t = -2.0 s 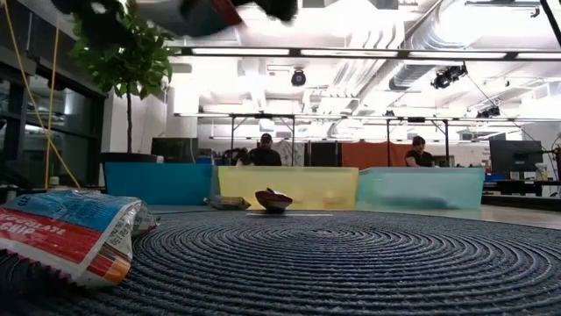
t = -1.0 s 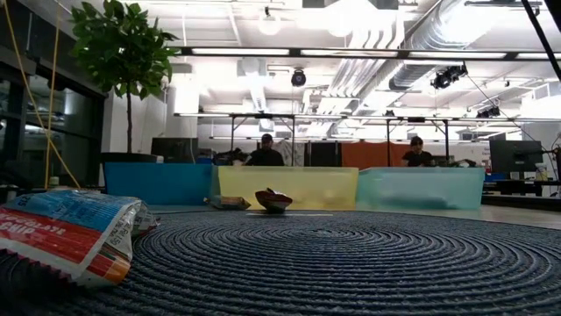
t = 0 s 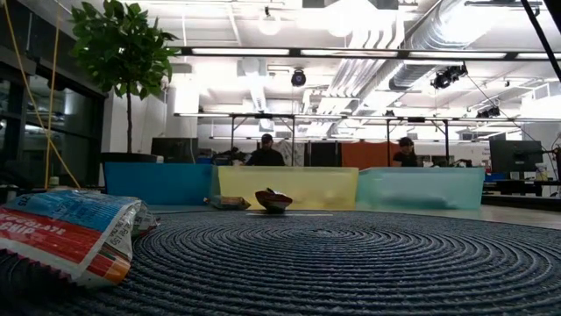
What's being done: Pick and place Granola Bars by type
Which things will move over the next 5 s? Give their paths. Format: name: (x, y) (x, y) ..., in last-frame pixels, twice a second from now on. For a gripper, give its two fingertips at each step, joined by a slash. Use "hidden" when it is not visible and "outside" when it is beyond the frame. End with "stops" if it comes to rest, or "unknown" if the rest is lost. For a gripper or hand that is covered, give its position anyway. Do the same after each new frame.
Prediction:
red and silver granola bar: hidden hidden hidden (190, 6) (185, 27) (187, 94) (175, 137) hidden hidden hidden hidden
robot's left gripper: outside outside outside outside (194, 20)/(196, 17) (201, 96)/(204, 93) (180, 156)/(185, 154) (174, 179)/(179, 178) (173, 180)/(185, 175) (183, 157)/(196, 147) (166, 110)/(174, 89)
robot's right gripper: outside outside outside outside/(282, 6) (296, 24)/(313, 30) (297, 21)/(315, 29) stops

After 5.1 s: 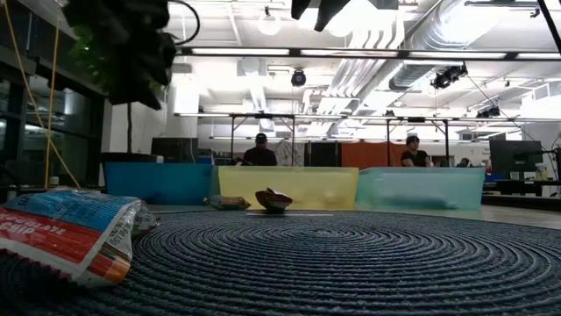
robot's left gripper: (158, 107)/(165, 84) (111, 117)/(122, 100) (92, 144)/(104, 138) (74, 181)/(87, 176) (87, 170)/(103, 161) (95, 175)/(112, 170) (101, 197)/(120, 193) (93, 197)/(112, 195) (89, 199)/(106, 197) (80, 211)/(97, 211) (85, 212)/(102, 211)
robot's right gripper: (301, 20)/(319, 28) (301, 20)/(319, 28) (322, 5)/(340, 14) outside outside/(393, 8) (418, 23)/(419, 46) (418, 57)/(421, 76) (423, 104)/(422, 116) (425, 112)/(424, 121) (433, 127)/(431, 132) (434, 132)/(433, 133)

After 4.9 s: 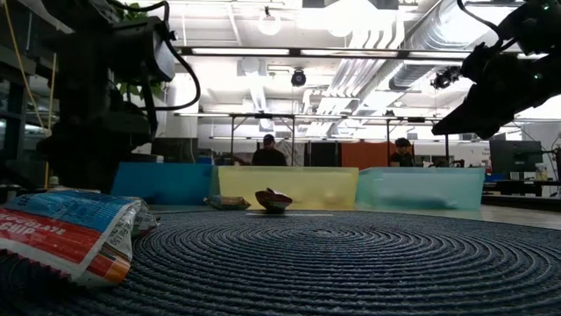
tan and blue granola bar: hidden hidden hidden hidden hidden (210, 117) (261, 53) (281, 51) (280, 88) (284, 139) hidden
robot's left gripper: (84, 212)/(100, 211) (91, 212)/(107, 210) (97, 212)/(113, 209) (97, 211)/(106, 210) (138, 189)/(145, 187) (241, 103)/(247, 97) (277, 55)/(283, 47) (278, 32)/(284, 22) (279, 87)/(288, 82) (280, 145)/(291, 142) (275, 176)/(287, 174)

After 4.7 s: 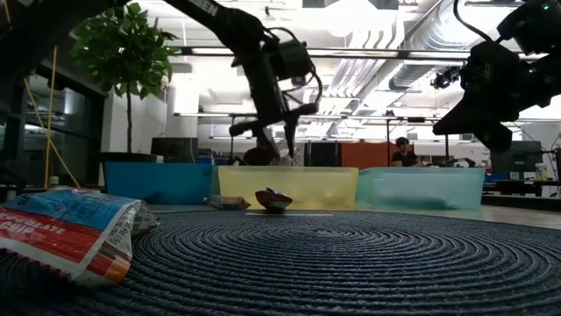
robot's left gripper: (279, 160)/(291, 157) (275, 180)/(286, 178) (295, 153)/(305, 149) (268, 78)/(278, 73) (213, 49)/(222, 45) (140, 43)/(159, 41) (44, 80)/(79, 76) (34, 162)/(72, 154) (83, 165)/(117, 155) (40, 191)/(81, 184) (11, 196)/(92, 182)

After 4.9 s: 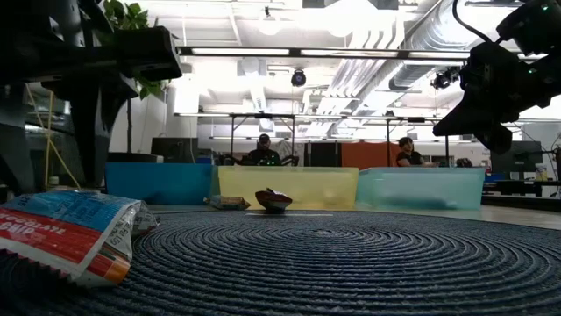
yellow Chewy granola bar: hidden hidden hidden hidden hidden (68, 191) (124, 151) (178, 128) (197, 130) (228, 140) (260, 149)
red and blue chocolate chip bar: (70, 234) (71, 234) (71, 234) (79, 233) (95, 232) (105, 231) (103, 232) stops
dark red granola bar: (273, 201) (273, 201) (273, 201) (276, 201) (282, 200) stops
robot's left gripper: (25, 194)/(91, 182) (50, 196)/(129, 186) (32, 223)/(118, 216) (36, 224)/(108, 219) (55, 223)/(91, 220) (60, 204)/(91, 202) (151, 117)/(173, 113) (167, 104)/(174, 103) (198, 84)/(202, 83) (279, 59)/(282, 57) (274, 123)/(277, 122)

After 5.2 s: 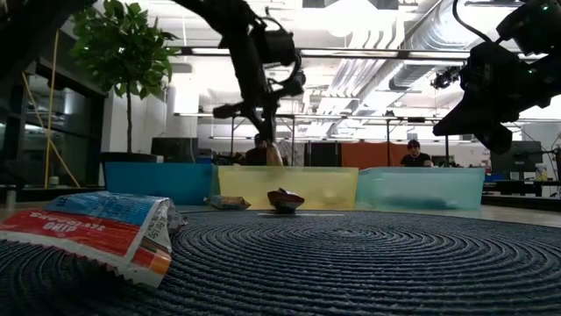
yellow Chewy granola bar: (273, 153) (273, 175) hidden hidden hidden hidden hidden hidden hidden hidden hidden
robot's left gripper: (269, 142)/(271, 142) (267, 156)/(272, 154) (265, 149)/(277, 146) (269, 74)/(281, 69) (232, 25)/(248, 20) (234, 77)/(253, 73) (225, 114)/(249, 108) (124, 95)/(170, 85) (94, 134)/(149, 124) (109, 144)/(161, 137) (127, 169)/(177, 162)

